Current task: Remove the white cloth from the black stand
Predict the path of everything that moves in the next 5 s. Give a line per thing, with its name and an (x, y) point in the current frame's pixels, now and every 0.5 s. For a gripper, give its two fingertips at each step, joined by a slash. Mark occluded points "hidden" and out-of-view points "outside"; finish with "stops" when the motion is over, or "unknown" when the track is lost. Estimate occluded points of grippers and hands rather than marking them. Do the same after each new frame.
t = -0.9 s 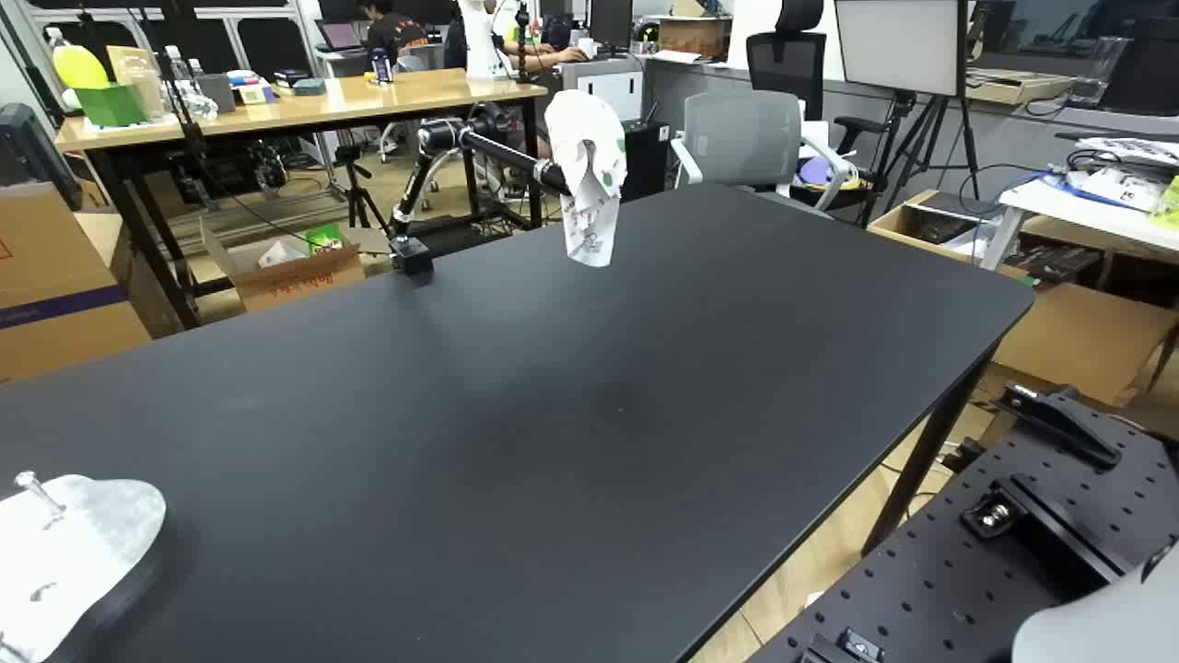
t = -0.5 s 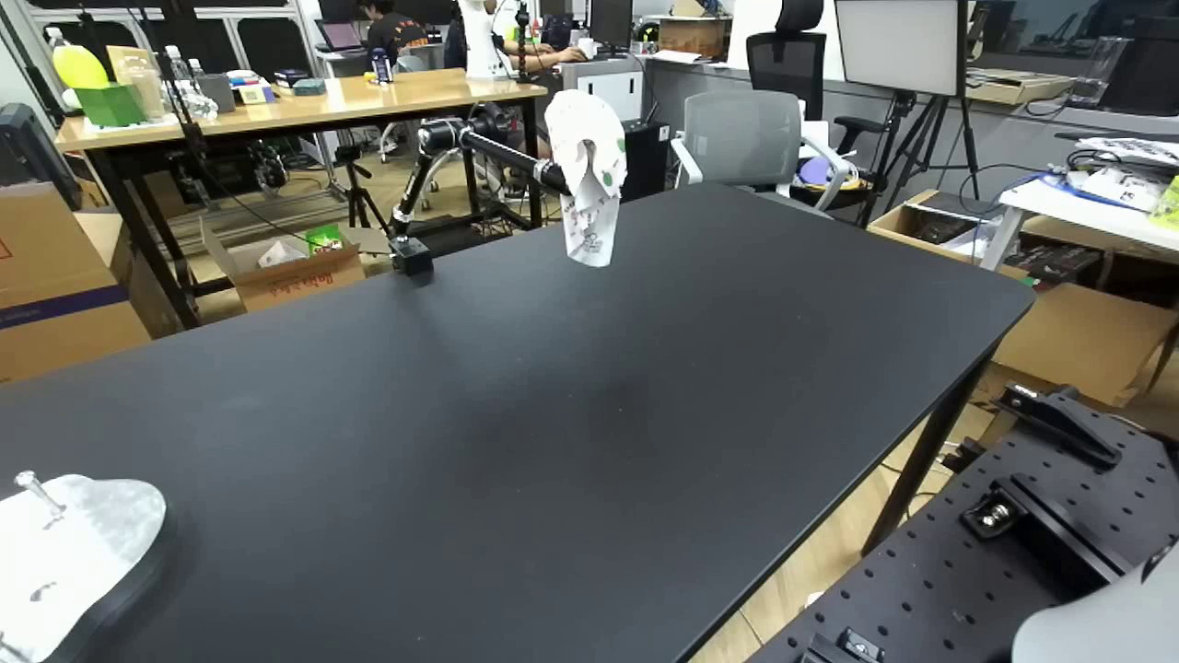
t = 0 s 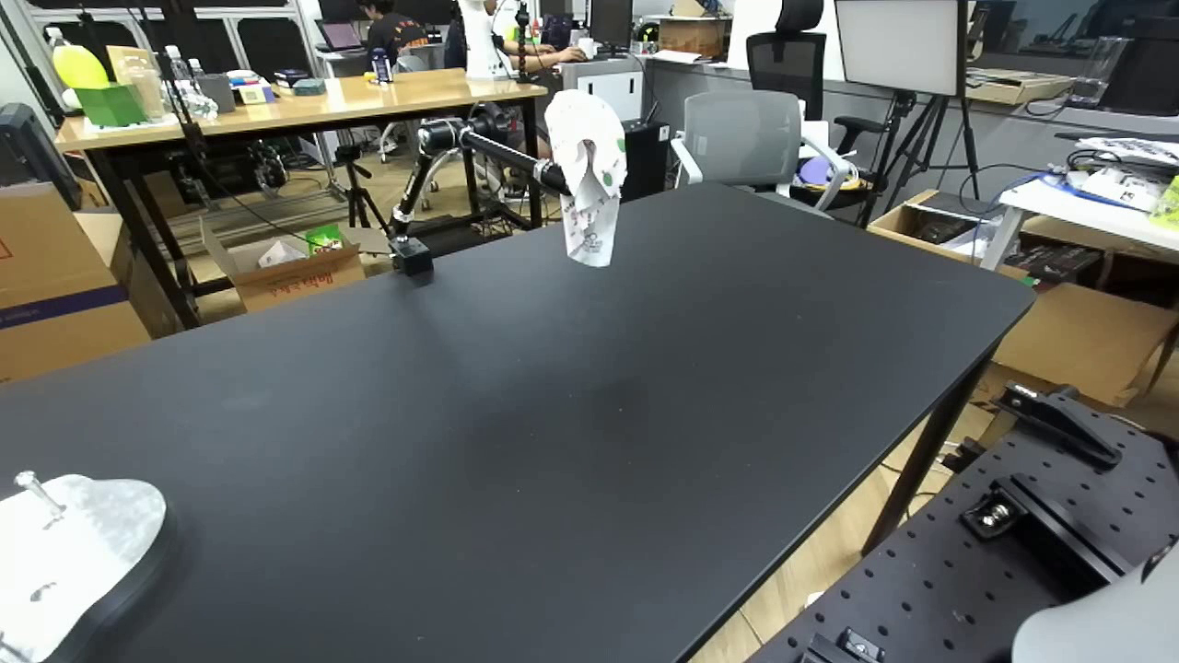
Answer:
white patterned cloth: (588, 171) (588, 171) (588, 171) (588, 175) (589, 179) (590, 182) (595, 181) (602, 185) (625, 245) (648, 306) (658, 352)
black robot gripper: outside outside (715, 134)/(763, 127) (671, 136)/(706, 129) (628, 138)/(648, 131) (588, 140)/(596, 133) (599, 142)/(605, 134) (611, 147)/(615, 138) (631, 199)/(635, 189) (651, 251)/(654, 241) (654, 290)/(662, 279)

